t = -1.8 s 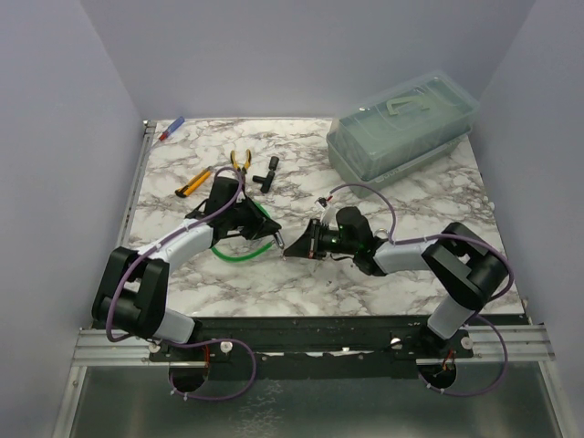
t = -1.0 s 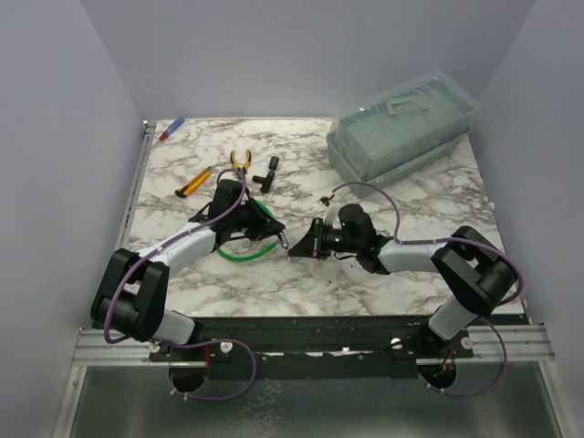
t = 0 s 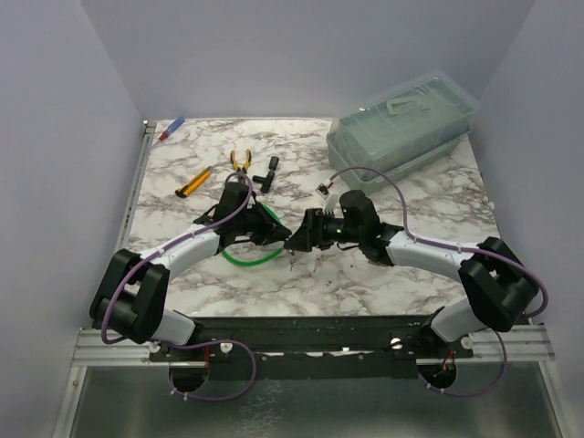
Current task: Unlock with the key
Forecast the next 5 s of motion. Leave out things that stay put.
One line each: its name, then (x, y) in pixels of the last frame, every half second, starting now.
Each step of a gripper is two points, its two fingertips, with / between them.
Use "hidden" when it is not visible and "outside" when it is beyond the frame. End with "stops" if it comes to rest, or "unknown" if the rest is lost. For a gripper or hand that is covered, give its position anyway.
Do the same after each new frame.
green cable lock: (254, 235) (255, 235) (256, 234) (258, 233) (259, 230) (266, 220) (271, 209) (271, 198) (267, 190) (266, 186) (268, 193)
small silver cable lock keys: (292, 258) (295, 258) (297, 256) (297, 259) (294, 258) (290, 255) (285, 251) (279, 246) (275, 243) (271, 240) (285, 237)
robot's left gripper: (289, 234)/(290, 233) (291, 236)/(292, 234) (293, 232)/(294, 231) (293, 230)/(294, 229) (293, 229)/(294, 228) (290, 220)/(291, 219) (289, 213)/(289, 212) (283, 205)/(283, 204) (275, 200)/(275, 200) (273, 196)/(272, 196) (278, 200)/(278, 199)
robot's right gripper: (285, 245)/(297, 243) (284, 248)/(296, 246) (292, 253)/(302, 251) (297, 258)/(300, 257) (297, 257)/(297, 257) (291, 252)/(291, 252) (287, 249)/(287, 249) (280, 244)/(280, 244) (278, 240)/(278, 240) (274, 238)/(274, 238) (288, 240)/(285, 238)

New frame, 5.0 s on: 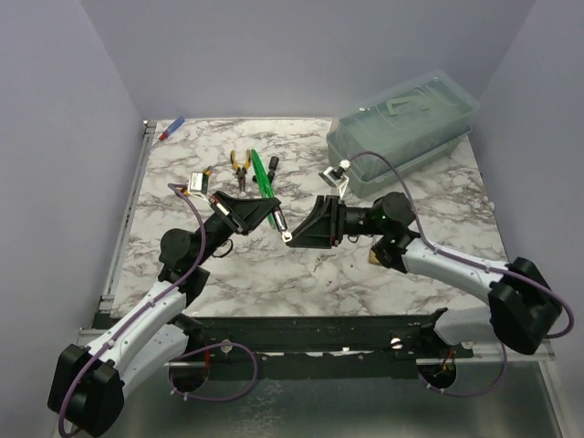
green cable lock: (268, 193) (271, 210) (270, 212) (269, 214) (268, 221) (272, 221) (273, 221) (273, 220) (273, 220) (276, 218) (277, 218)
small silver cable lock keys: (287, 237) (289, 248) (291, 249) (293, 248) (294, 255) (300, 256) (299, 258) (299, 258) (299, 257) (296, 264) (298, 257)
robot's left gripper: (278, 200)/(278, 200) (285, 212)/(285, 211) (286, 214)/(286, 214) (286, 216)/(287, 215) (285, 219)/(288, 213) (270, 224)/(282, 213) (257, 258)/(269, 239) (267, 267)/(274, 246) (274, 257)/(278, 240) (278, 248)/(278, 246) (276, 248)/(276, 248)
robot's right gripper: (290, 240)/(286, 238) (297, 226)/(308, 220) (281, 237)/(299, 230) (280, 236)/(289, 233) (283, 235)/(289, 233) (291, 239)/(296, 238) stops

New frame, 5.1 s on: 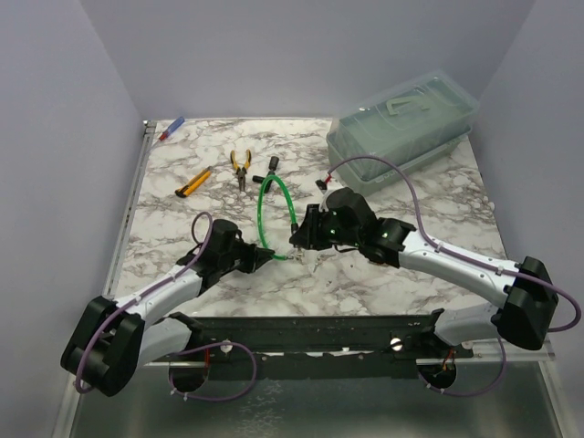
green cable lock: (277, 218) (272, 213) (267, 210) (260, 216) (250, 222) (238, 227) (225, 232) stops
small silver cable lock keys: (298, 255) (298, 257) (300, 260) (305, 268) (300, 261) (293, 254) (287, 246) (282, 243) stops
robot's left gripper: (273, 252)/(273, 252) (261, 254)/(261, 254) (239, 238)/(240, 238) (210, 236)/(210, 236) (191, 242)/(191, 242) (182, 248)/(182, 248) (166, 254)/(184, 239) (160, 244)/(184, 221) (170, 232)/(195, 212) (198, 219)/(222, 206) (210, 217)/(232, 207)
robot's right gripper: (292, 240)/(297, 239) (293, 239)/(298, 238) (296, 238)/(302, 238) (304, 248)/(309, 248) (311, 244)/(316, 246) (296, 246)/(300, 247) (281, 235)/(285, 237) (271, 224)/(277, 227) (284, 208)/(305, 215) (327, 221)/(356, 232) (369, 242)/(397, 256)

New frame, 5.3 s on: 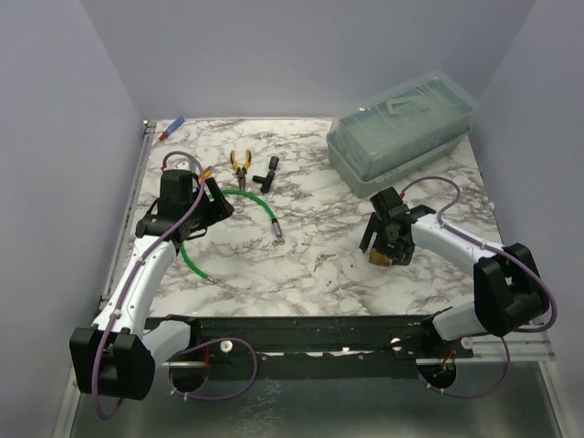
brass padlock: (380, 249) (371, 246) (363, 243) (357, 241) stops
robot's left gripper: (211, 217)/(233, 208) (212, 218)/(233, 209) (214, 217)/(234, 209) (243, 227)/(262, 224) (286, 247)/(306, 253) (306, 246)/(323, 258) (315, 249)/(328, 260) (323, 252)/(328, 257) (320, 250)/(328, 257) (320, 253)/(328, 258) (319, 256)/(326, 261)
robot's right gripper: (367, 251)/(394, 262) (372, 254)/(390, 260) (355, 243)/(370, 251) (345, 238)/(367, 252) (351, 225)/(373, 238) (360, 226)/(383, 239) (364, 228)/(388, 240) stops

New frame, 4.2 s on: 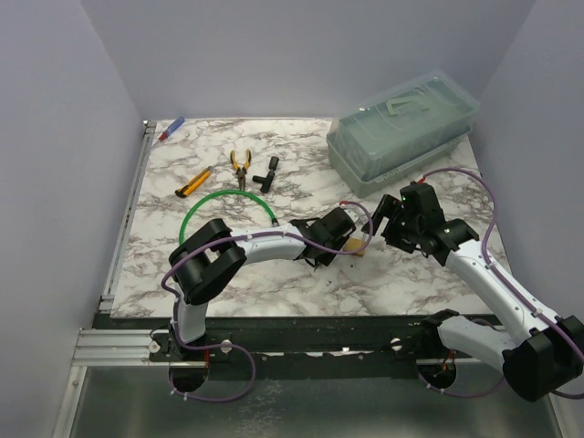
robot's left gripper: (320, 251)/(328, 257) (320, 254)/(327, 259) (319, 258)/(325, 261) (321, 257)/(324, 259) (308, 264)/(310, 266) (308, 260)/(314, 264) (301, 264)/(312, 272) (304, 262)/(312, 267) (306, 262)/(309, 264) stops
robot's right gripper: (365, 228)/(389, 240) (365, 229)/(389, 241) (366, 228)/(390, 240) (366, 228)/(390, 240) (364, 227)/(384, 240) (346, 237)/(361, 250) stops

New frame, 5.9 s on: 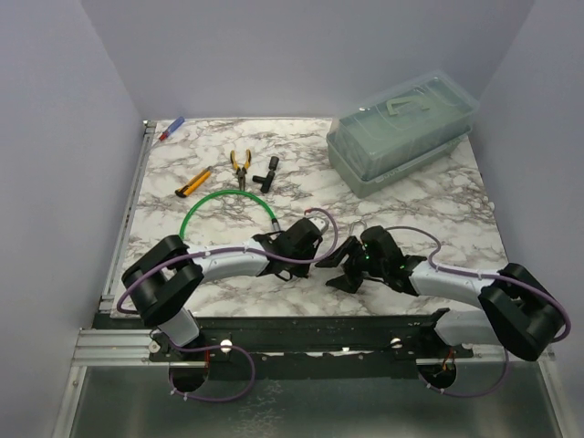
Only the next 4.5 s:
robot's left gripper: (308, 270)/(308, 270) (306, 268)/(306, 268) (307, 269)/(307, 269) (305, 270)/(305, 270) (304, 268)/(304, 268) (305, 268)/(305, 268) (303, 268)/(306, 269) (299, 253)/(312, 258) (302, 238)/(312, 246) (311, 228)/(317, 234)
robot's right gripper: (318, 264)/(328, 281) (310, 260)/(318, 276) (307, 257)/(312, 267) (305, 263)/(310, 270) (306, 266)/(312, 273) (305, 266)/(307, 269) (306, 265)/(306, 265) (310, 232)/(310, 232) (315, 224)/(315, 224) (317, 223)/(317, 223)

